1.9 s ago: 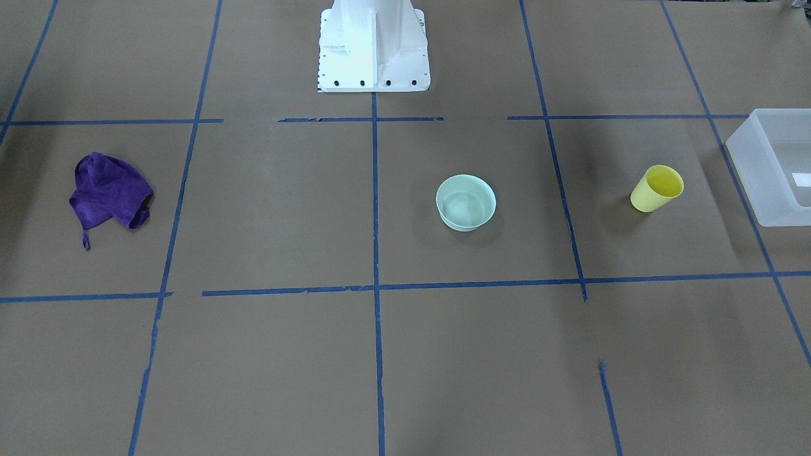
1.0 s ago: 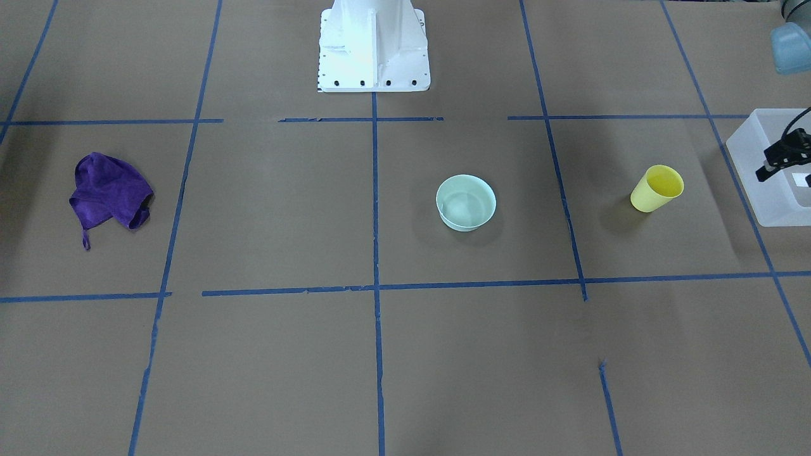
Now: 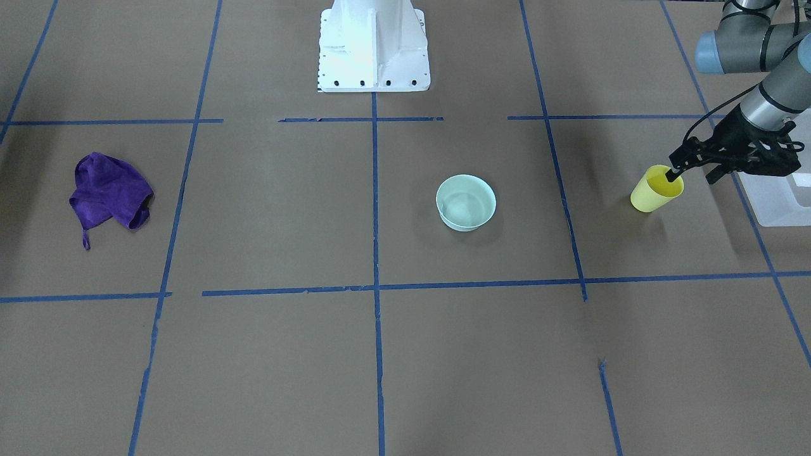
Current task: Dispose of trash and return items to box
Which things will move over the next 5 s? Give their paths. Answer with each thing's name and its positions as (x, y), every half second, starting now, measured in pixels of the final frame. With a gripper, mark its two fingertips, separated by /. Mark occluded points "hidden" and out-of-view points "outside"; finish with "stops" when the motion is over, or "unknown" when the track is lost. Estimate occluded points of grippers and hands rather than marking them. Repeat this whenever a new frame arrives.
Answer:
yellow cup: (656, 189) (656, 189) (667, 186) (685, 180) (713, 176) (798, 174) hidden hidden hidden hidden hidden
purple cloth: (110, 193) (110, 193) (110, 193) (110, 193) (110, 193) (110, 193) (110, 193) (110, 193) (110, 192) (96, 187) (81, 182)
robot's left gripper: (706, 181)/(669, 179) (692, 187)/(656, 184) (673, 192)/(663, 191) (670, 184)/(668, 184) (734, 180)/(732, 180) outside outside outside outside outside outside
robot's right gripper: outside outside outside outside outside outside (72, 175)/(29, 181) (121, 167)/(78, 171) (123, 167)/(88, 169) (107, 169)/(104, 169) (89, 163)/(87, 163)

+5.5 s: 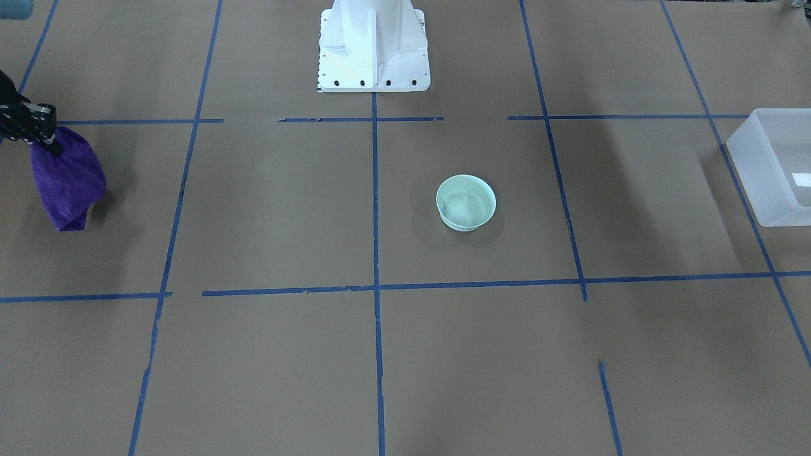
robot's left gripper: outside outside outside outside/(804, 167) outside/(797, 161) outside outside outside/(761, 166) (694, 175)/(653, 168) (593, 176)/(555, 171) (523, 184)/(484, 186)
robot's right gripper: (58, 152)/(55, 152) outside outside outside outside outside outside outside outside outside outside

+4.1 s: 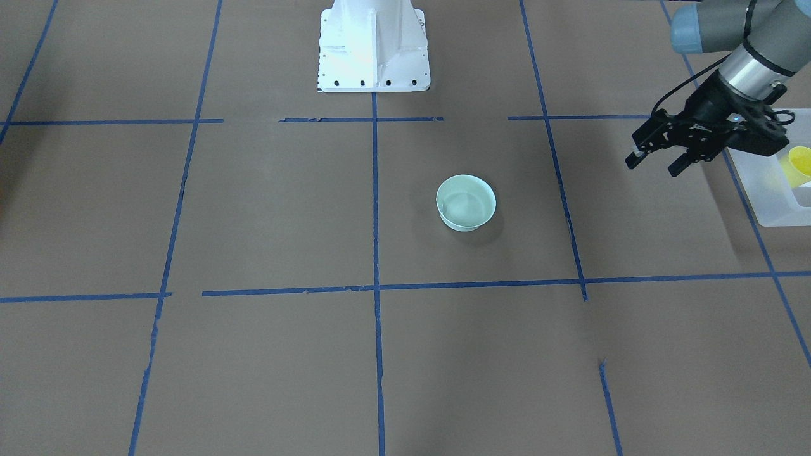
pale green bowl: (465, 203) (465, 203) (465, 203) (466, 202) (470, 199) (474, 196) (498, 195) (589, 199) (681, 203) (729, 205) hidden
robot's left gripper: (668, 174)/(628, 167) (571, 177)/(532, 173) (517, 188)/(478, 191) (512, 195)/(477, 201) (500, 202)/(485, 205) (486, 200)/(485, 200) (514, 192)/(513, 192) (573, 202)/(572, 202) (685, 208)/(684, 208) outside outside

